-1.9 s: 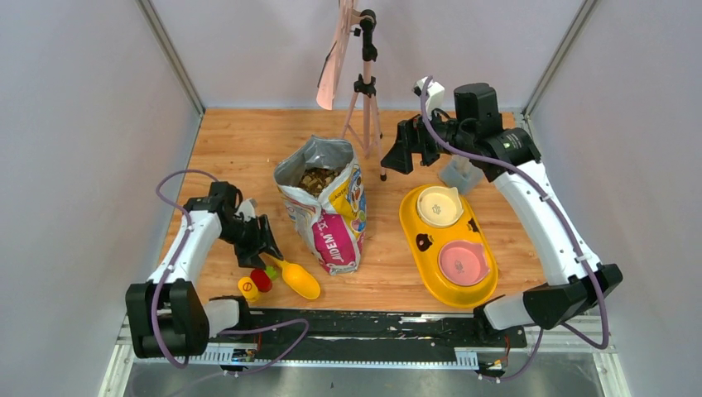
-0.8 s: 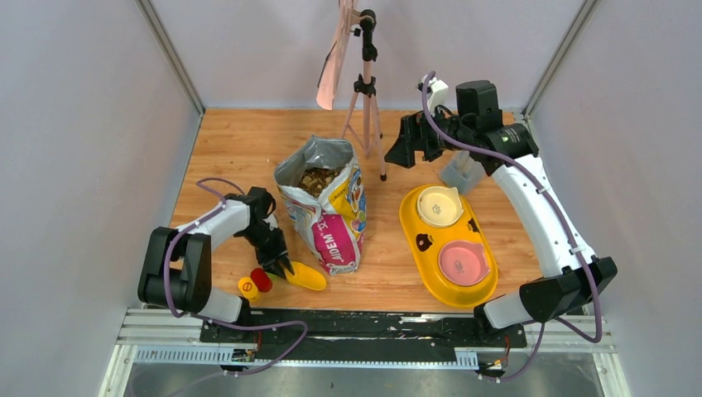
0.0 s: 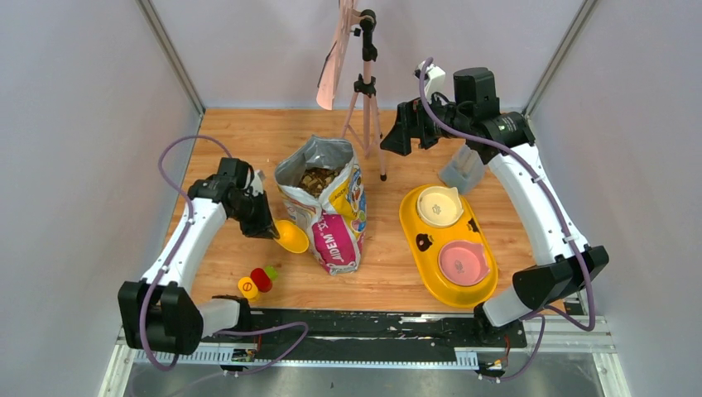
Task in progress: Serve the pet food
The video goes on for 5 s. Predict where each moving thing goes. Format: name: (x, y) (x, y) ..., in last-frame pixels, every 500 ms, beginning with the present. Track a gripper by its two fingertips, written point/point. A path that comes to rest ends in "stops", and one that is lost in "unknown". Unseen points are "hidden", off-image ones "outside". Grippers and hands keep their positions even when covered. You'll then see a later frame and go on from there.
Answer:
yellow plastic scoop: (287, 234) (261, 206) (275, 182) (318, 184) (332, 187) (343, 184) (361, 180) (368, 177) (373, 174) (374, 168) (374, 163)
robot's left gripper: (277, 236)/(277, 236) (252, 200)/(252, 200) (277, 174)/(277, 174) (320, 174)/(320, 174) (338, 173)/(338, 173) (347, 167)/(347, 167) (355, 156)/(357, 175) (359, 164)/(359, 164) (365, 165)/(365, 165) (364, 163)/(364, 163) (374, 158)/(374, 158)
robot's right gripper: (382, 144)/(404, 134) (384, 146)/(404, 133) (387, 128)/(406, 107) (372, 129)/(383, 126) (364, 144)/(372, 144) (367, 151)/(369, 151) (391, 152)/(392, 149) (391, 158)/(394, 153) (390, 149)/(397, 146) (397, 143)/(404, 142) (398, 141)/(405, 142)

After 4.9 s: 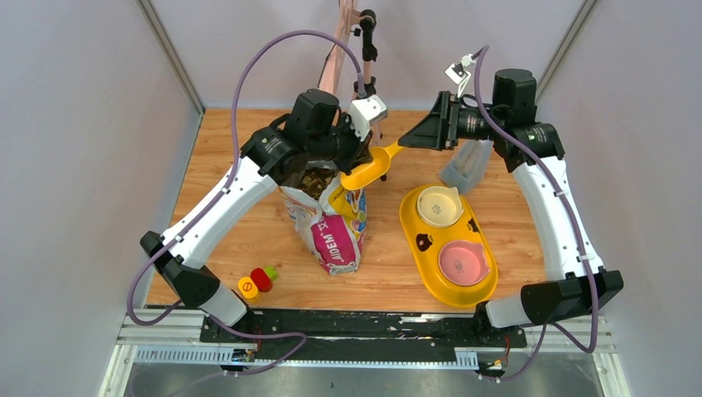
yellow plastic scoop: (374, 163) (378, 162) (386, 156) (380, 149) (373, 141) (356, 149) (351, 168) (346, 180) (347, 184) (346, 192) (342, 191)
open pet food bag: (325, 204) (325, 204) (325, 204) (325, 203) (325, 203) (324, 206) (324, 215) stops
robot's left gripper: (372, 158)/(372, 158) (379, 156)/(379, 156) (336, 134)/(355, 150) (269, 166)/(294, 171) (289, 173)/(289, 173) (298, 166)/(298, 166) (315, 169)/(315, 169) (286, 152)/(305, 159) (294, 169)/(309, 174) (310, 183)/(310, 183) (308, 179)/(308, 179)
robot's right gripper: (398, 142)/(405, 143) (399, 138)/(403, 139) (414, 136)/(417, 135) (423, 127)/(427, 125) (401, 125)/(405, 121) (356, 139)/(361, 133) (360, 165)/(366, 161) (347, 170)/(353, 167) (347, 170)/(353, 167) (344, 188)/(350, 184) (339, 192)/(344, 191)

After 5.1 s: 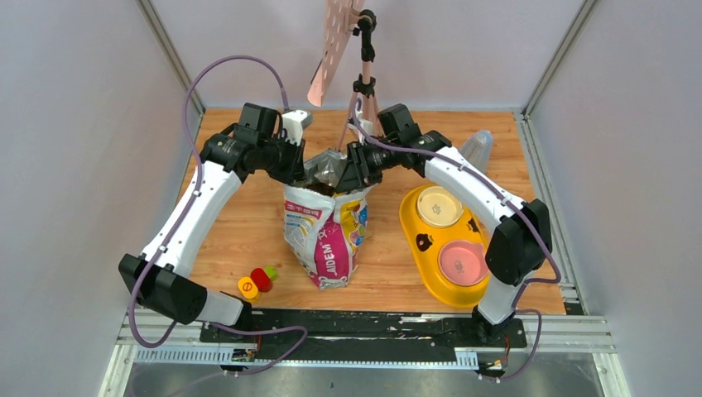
yellow plastic scoop: (341, 191) (343, 183) (343, 180) (345, 174) (351, 162) (362, 160) (393, 155) (423, 158) (447, 170) (459, 182) (462, 194)
robot's left gripper: (305, 178)/(305, 178) (302, 179)/(302, 179) (302, 180)/(302, 180) (300, 181)/(300, 181) (298, 181)/(298, 181) (296, 182)/(296, 182) (294, 185)/(294, 185) stops
robot's right gripper: (337, 191)/(341, 190) (345, 169)/(348, 172) (357, 160)/(359, 163) (364, 157)/(364, 162) (368, 145)/(367, 150) (382, 139)/(381, 144) (420, 137)/(418, 142) (451, 144)/(449, 149) (477, 161)/(475, 166) (487, 178)/(486, 183) (488, 191)/(488, 195)

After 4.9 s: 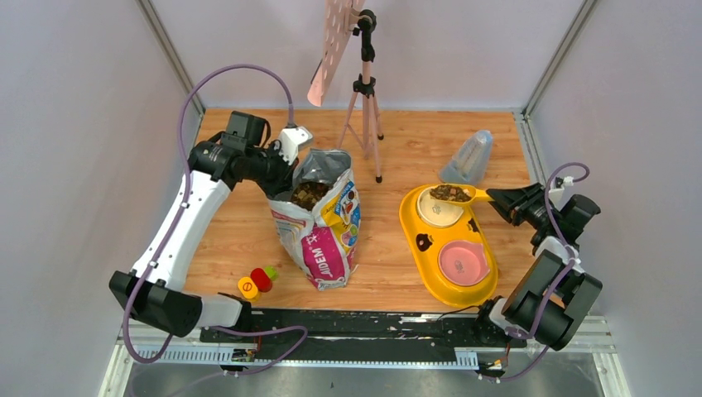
yellow plastic scoop: (462, 194) (466, 195) (460, 193) (463, 196) (467, 189) (424, 162) (363, 137) (353, 159) (343, 181) (342, 187) (341, 191)
open pet food bag: (317, 217) (316, 218) (315, 219) (315, 219) (315, 219) (318, 218) (323, 215) (329, 215) (334, 215) stops
robot's left gripper: (292, 189)/(292, 189) (291, 190)/(291, 190) (288, 194)/(288, 194) (288, 196)/(288, 196) (289, 196)/(289, 196) (292, 194)/(292, 194) (307, 177)/(307, 177) (320, 173)/(320, 173) stops
robot's right gripper: (488, 189)/(487, 194) (487, 186)/(489, 190) (473, 179)/(478, 181) (468, 186)/(474, 186) (472, 177)/(479, 176) (448, 123)/(455, 118) (367, 126)/(371, 122) (344, 152)/(350, 149) (340, 166)/(346, 163) (336, 188)/(341, 183) (338, 188)/(342, 185)

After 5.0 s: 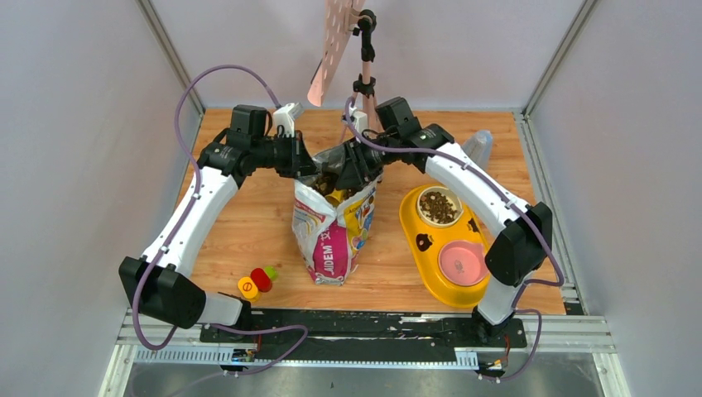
yellow plastic scoop: (341, 191) (337, 183) (345, 168) (351, 166) (347, 162) (343, 154) (361, 153) (395, 150) (439, 163) (461, 174) (474, 183)
robot's left gripper: (322, 172)/(322, 172) (317, 173)/(317, 173) (313, 174)/(313, 174) (312, 174)/(312, 174) (311, 175)/(311, 175) (307, 174)/(307, 174) stops
robot's right gripper: (337, 186)/(341, 184) (345, 165)/(348, 165) (360, 143)/(363, 144) (372, 143)/(373, 148) (365, 139)/(366, 145) (363, 133)/(364, 138) (377, 132)/(378, 137) (417, 126)/(417, 132) (468, 147)/(466, 152) (498, 169)/(495, 173) (505, 176)/(503, 180)

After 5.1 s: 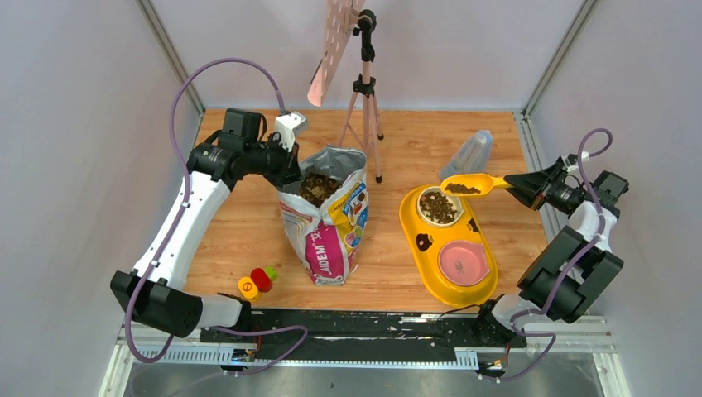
yellow plastic scoop: (476, 184) (482, 192) (483, 210) (480, 233) (480, 240) (480, 240) (462, 201) (445, 163) (379, 140) (351, 161) (341, 185)
robot's right gripper: (505, 177)/(503, 181) (512, 183)/(510, 187) (509, 200)/(509, 203) (504, 218)/(505, 221) (501, 222)/(503, 224) (492, 229)/(496, 228) (481, 225)/(486, 220) (467, 152)/(474, 148) (393, 115)/(397, 111) (355, 146)/(359, 142) (336, 176)/(341, 172)

